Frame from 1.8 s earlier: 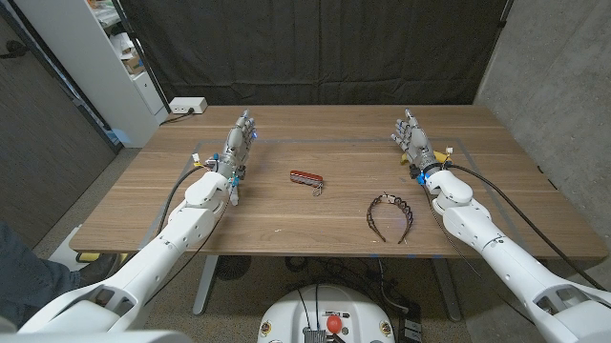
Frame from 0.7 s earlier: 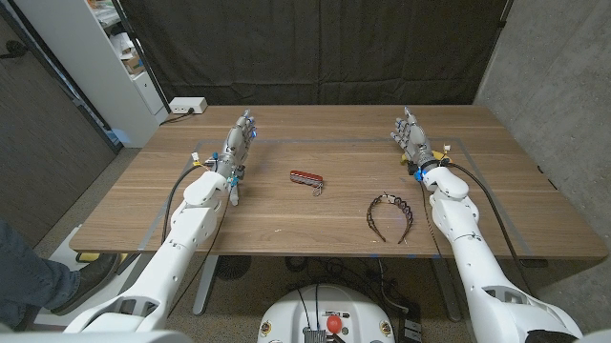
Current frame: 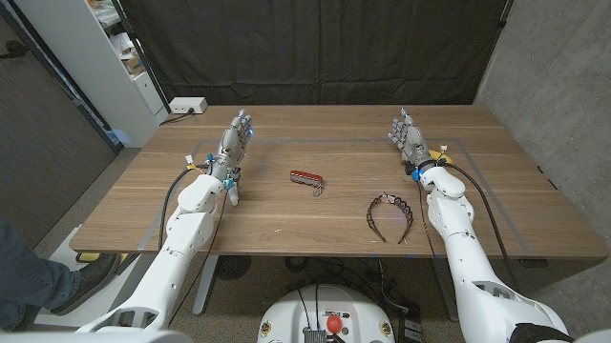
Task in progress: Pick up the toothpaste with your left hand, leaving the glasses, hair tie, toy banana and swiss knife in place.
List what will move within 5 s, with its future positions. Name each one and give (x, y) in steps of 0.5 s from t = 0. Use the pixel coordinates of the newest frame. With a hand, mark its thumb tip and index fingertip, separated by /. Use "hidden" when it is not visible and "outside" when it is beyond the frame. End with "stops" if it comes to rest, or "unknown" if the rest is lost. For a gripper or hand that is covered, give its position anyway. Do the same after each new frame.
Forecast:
left robot hand: (238, 117)/(243, 110) (236, 118)/(242, 110) (232, 119)/(238, 110) (228, 119)/(234, 111) (224, 117)/(232, 112) (220, 116)/(230, 114) (217, 117)/(227, 116) (214, 120)/(224, 118) (214, 123)/(223, 122) (213, 127)/(222, 125) (210, 131)/(218, 127)

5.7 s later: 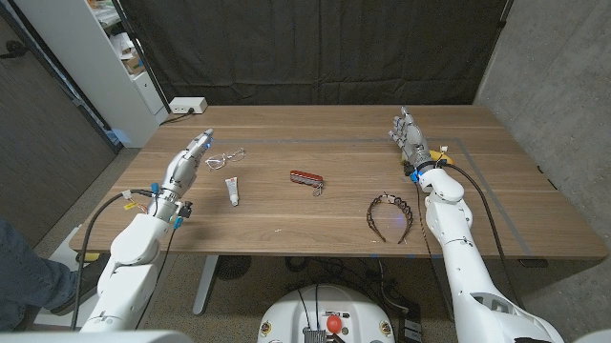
left robot hand: (206, 136)/(212, 130) (207, 143)/(205, 131) (209, 147)/(202, 131) (211, 150)/(202, 130) (214, 152)/(203, 129) (217, 153)/(208, 128) (216, 159)/(210, 132) (217, 164)/(212, 134) (218, 170)/(216, 138) (221, 174)/(220, 141) (220, 177)/(223, 143)
right robot hand: (409, 115)/(403, 108) (406, 116)/(400, 108) (404, 116)/(398, 107) (402, 115)/(397, 107) (400, 114)/(394, 106) stops

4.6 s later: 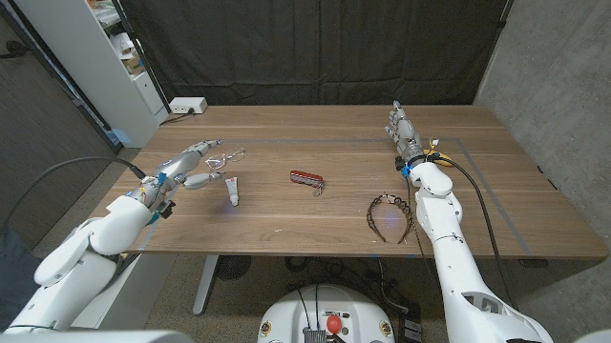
left robot hand: (221, 174)/(221, 142) (220, 178)/(223, 144) (215, 180)/(222, 146) (214, 181)/(224, 148) (214, 182)/(226, 150) (217, 182)/(230, 153) (216, 184)/(232, 157) (216, 186)/(233, 160) (215, 188)/(236, 165) (216, 190)/(237, 168) (217, 191)/(240, 171)

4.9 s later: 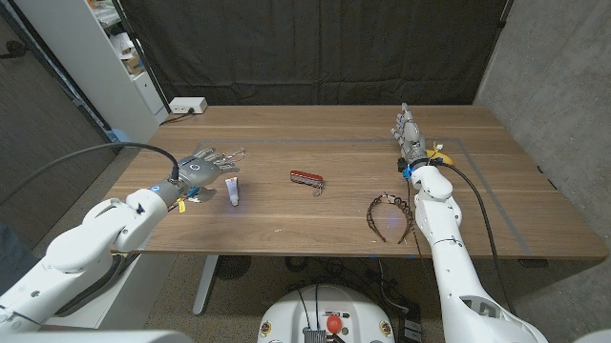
left robot hand: (217, 191)/(240, 171) (220, 193)/(243, 173) (223, 197)/(244, 178) (225, 200)/(245, 184) (226, 201)/(245, 189) (228, 201)/(243, 193) (229, 198)/(240, 195) stops

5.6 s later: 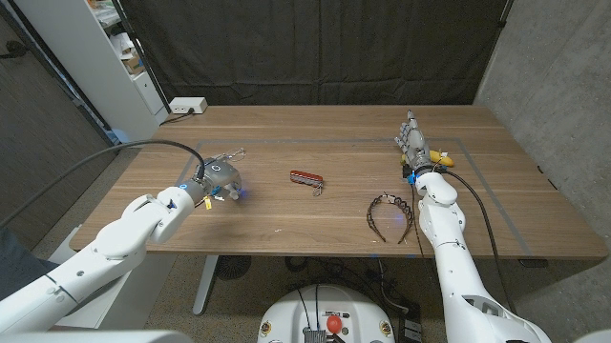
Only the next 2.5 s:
small white toothpaste tube: (230, 187) (233, 181) (236, 175) (239, 169) (241, 161) (243, 156)
left robot hand: (228, 193)/(238, 191) (231, 187)/(240, 185) (234, 181)/(243, 179) (237, 175)/(246, 173) (240, 167)/(248, 165) (242, 162)/(249, 160)

